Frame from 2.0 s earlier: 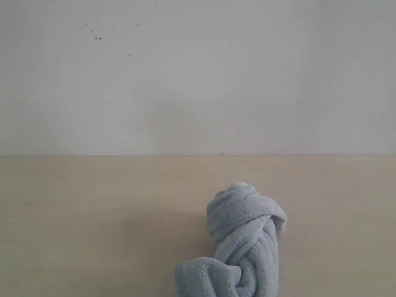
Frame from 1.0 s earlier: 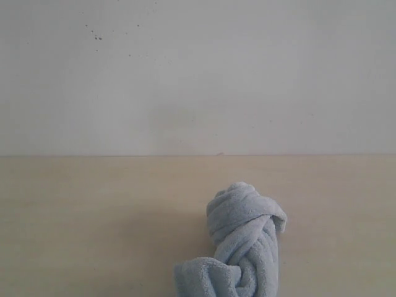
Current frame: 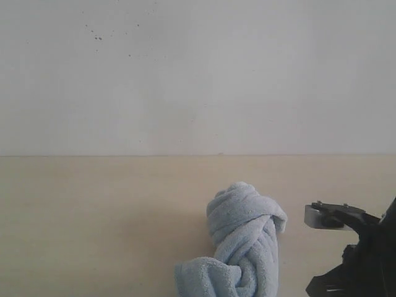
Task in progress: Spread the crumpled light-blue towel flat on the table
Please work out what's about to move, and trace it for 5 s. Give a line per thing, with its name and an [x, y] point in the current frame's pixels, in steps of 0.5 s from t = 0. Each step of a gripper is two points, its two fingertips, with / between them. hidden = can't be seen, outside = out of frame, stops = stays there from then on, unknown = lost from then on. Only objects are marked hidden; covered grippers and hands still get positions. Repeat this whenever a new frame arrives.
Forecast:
light-blue towel: [238, 246] [238, 246] [238, 246] [238, 246] [238, 246] [238, 246] [239, 246] [215, 240] [78, 221] [59, 251] [129, 131]
robot's left gripper: outside outside outside [93, 165]/[94, 164] [115, 272]/[117, 273] outside outside [213, 293]/[216, 294] [104, 68]/[107, 69] [60, 213]/[62, 216] [49, 48]/[53, 51]
robot's right gripper: outside outside [312, 254]/[312, 254] [302, 251]/[302, 251] [308, 258]/[308, 258] [308, 256]/[309, 256] [308, 255]/[308, 255] [308, 250]/[308, 250] [305, 258]/[305, 258] outside [220, 284]/[220, 284]

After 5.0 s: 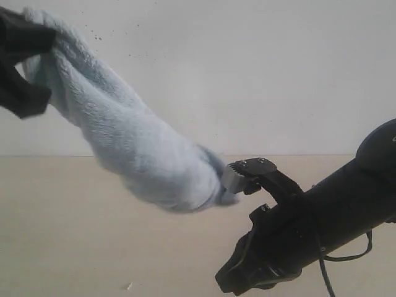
light-blue towel: [129, 131] [90, 224] [100, 215] [95, 218] [94, 218] [99, 183] [176, 158] [190, 143] [226, 203] [248, 251] [252, 266]
robot's left gripper: [49, 48]/[53, 51] [63, 116]/[66, 119] [62, 105]/[65, 108] [67, 108]/[70, 111] [65, 107]/[68, 110] [1, 82]/[5, 85] outside outside [97, 146]/[99, 149] [81, 115]/[109, 164] [104, 149]/[122, 176]
robot's right gripper: [220, 284]/[220, 284] [238, 287]/[250, 276] outside/[218, 283] outside/[188, 291] outside [203, 231]/[204, 231] [362, 154]/[362, 154] [395, 164]/outside outside [370, 155]/outside [201, 271]/[219, 246]

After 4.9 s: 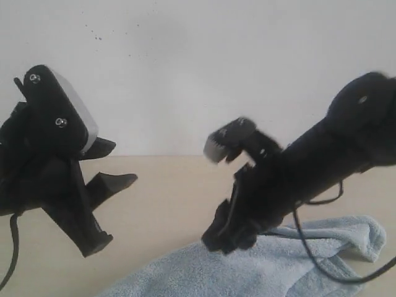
robot's left gripper: [112, 147]/[133, 179] [59, 163]/[62, 165] [88, 167]/[91, 168] [89, 167]/[92, 168] [88, 188]/[114, 196] [26, 295]/outside outside outside outside outside [64, 165]/[66, 168]
robot's right gripper: [206, 241]/[224, 221] outside outside outside [330, 236]/[330, 236] outside outside outside outside outside outside

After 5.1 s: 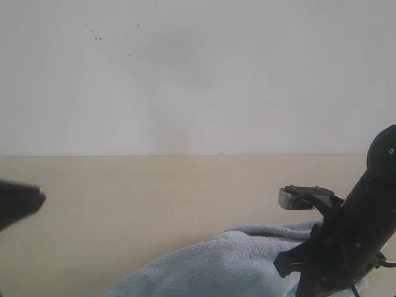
light-blue towel: [252, 266] [252, 266] [252, 266] [252, 266] [252, 266] [252, 266] [252, 266] [252, 266] [242, 259] [174, 218] [174, 236]
robot's left gripper: [37, 203]/[39, 206] outside outside outside [76, 286]/[78, 288] outside outside outside outside [16, 89]/[19, 91] [51, 106]/[54, 109]
robot's right gripper: outside outside outside outside outside [288, 290]/[289, 290] [287, 291]/[287, 291] [287, 290]/[287, 290] [287, 290]/[287, 290] [229, 281]/[229, 281] outside

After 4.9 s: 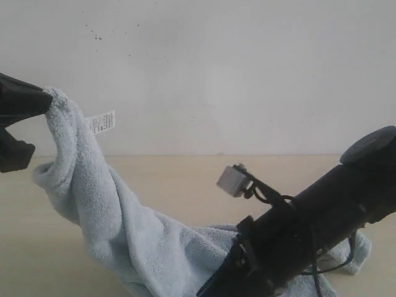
light-blue towel: [173, 234] [183, 246] [183, 246] [183, 245] [206, 231] [234, 199] [197, 157] [221, 236] [230, 247] [227, 255] [226, 257]
robot's left gripper: [43, 101]/[46, 104] [83, 133]/[86, 135] [83, 133]/[86, 135] [83, 133]/[86, 135] [83, 133]/[86, 136] [70, 113]/[73, 116] outside [55, 132]/[57, 135] [76, 166]/[82, 171] [49, 158]/[90, 168] [77, 205]/[119, 217]
robot's right gripper: outside outside/[169, 277] outside/[176, 296] [174, 280]/[174, 279] [269, 193]/[269, 193] [325, 120]/[325, 119] outside [333, 168]/[333, 167] [314, 184]/[322, 180] [303, 178]/[328, 171] [333, 269]/[363, 267]

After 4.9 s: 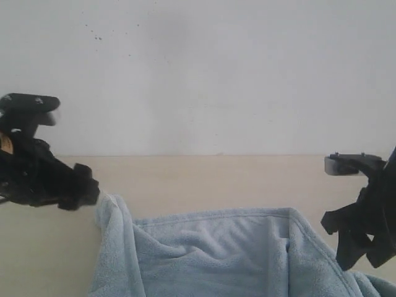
light-blue towel: [226, 257] [226, 257] [228, 257] [236, 256] [250, 254] [260, 253] stops
robot's left gripper: [52, 189]/[97, 197] [122, 202]/[161, 218] [123, 193]/[163, 208] [127, 205]/[165, 220] [143, 236]/[152, 241] [150, 239]/[152, 240] [165, 246]/[167, 247] [176, 244]/[178, 245] stops
robot's right gripper: [339, 264]/[369, 261] [324, 269]/[352, 267] [327, 282]/[329, 282] [348, 226]/[350, 226] [395, 178]/[395, 178] outside [380, 268]/[387, 249] outside outside outside outside

